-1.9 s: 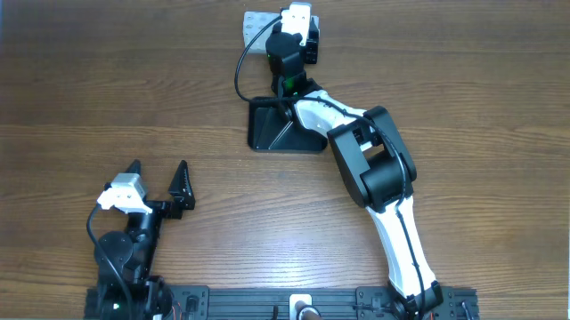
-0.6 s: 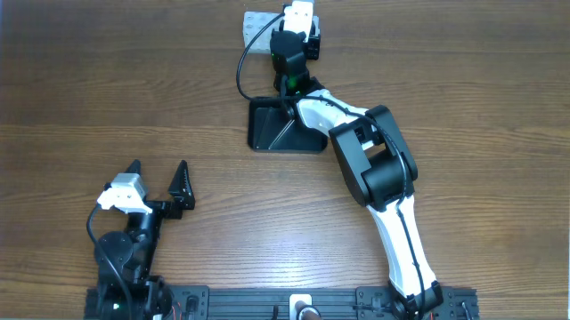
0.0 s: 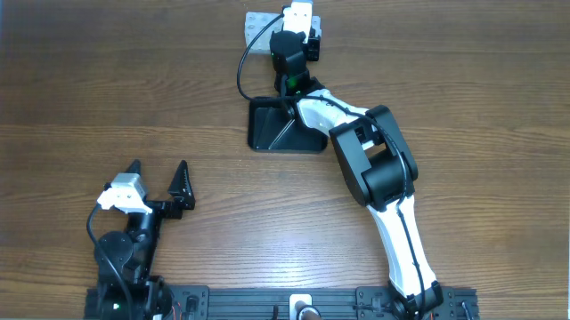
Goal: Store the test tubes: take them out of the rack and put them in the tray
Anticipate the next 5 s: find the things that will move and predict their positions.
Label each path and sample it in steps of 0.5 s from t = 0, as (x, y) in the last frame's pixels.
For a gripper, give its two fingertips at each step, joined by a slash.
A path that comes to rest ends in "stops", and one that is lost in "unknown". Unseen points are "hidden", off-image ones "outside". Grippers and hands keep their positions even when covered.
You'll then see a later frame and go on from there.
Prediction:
clear test tube: hidden hidden hidden hidden hidden (286, 117) (293, 124) (298, 132) (301, 134) stops
clear test tube: (282, 133) (282, 133) (282, 133) (282, 133) (282, 133) (282, 133) (282, 133) (275, 129) (271, 128) stops
robot's right gripper: (300, 15)/(306, 15) (301, 13)/(304, 13) (300, 9)/(303, 9) outside (288, 40)/(291, 40) (288, 88)/(291, 88) (298, 99)/(300, 100) (292, 98)/(306, 102) (267, 27)/(302, 29) (286, 16)/(325, 12) outside

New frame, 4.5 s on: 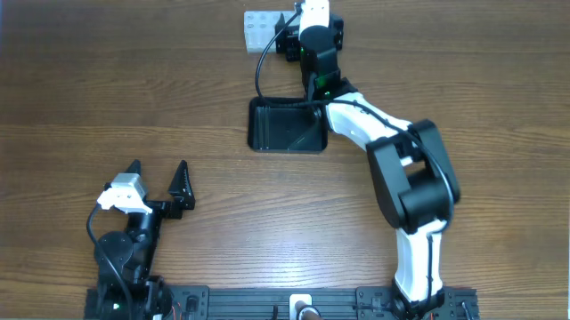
robot's right gripper: (286, 16)/(325, 12) outside outside (289, 4)/outside (291, 4)/(307, 1) (295, 3)/(303, 2) outside outside outside outside (300, 66)/(300, 66)

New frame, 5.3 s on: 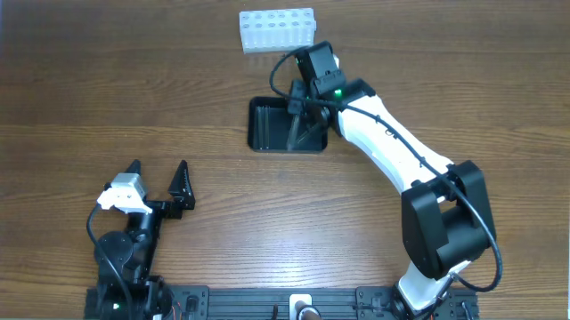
clear test tube: (303, 135) (303, 136) (303, 137) (304, 139) (306, 137) (309, 134) (312, 132) stops
clear test tube: (295, 130) (295, 130) (295, 130) (296, 130) (297, 124) (298, 117) stops
robot's right gripper: (301, 101)/(301, 101) (298, 97)/(299, 97) (297, 97)/(300, 98) (301, 101)/(304, 102) (304, 107)/(310, 109) (295, 103)/(320, 109) (274, 46)/(314, 56) (305, 0)/outside (403, 84)/(456, 82) (389, 148)/(441, 142) (378, 165)/(428, 157)

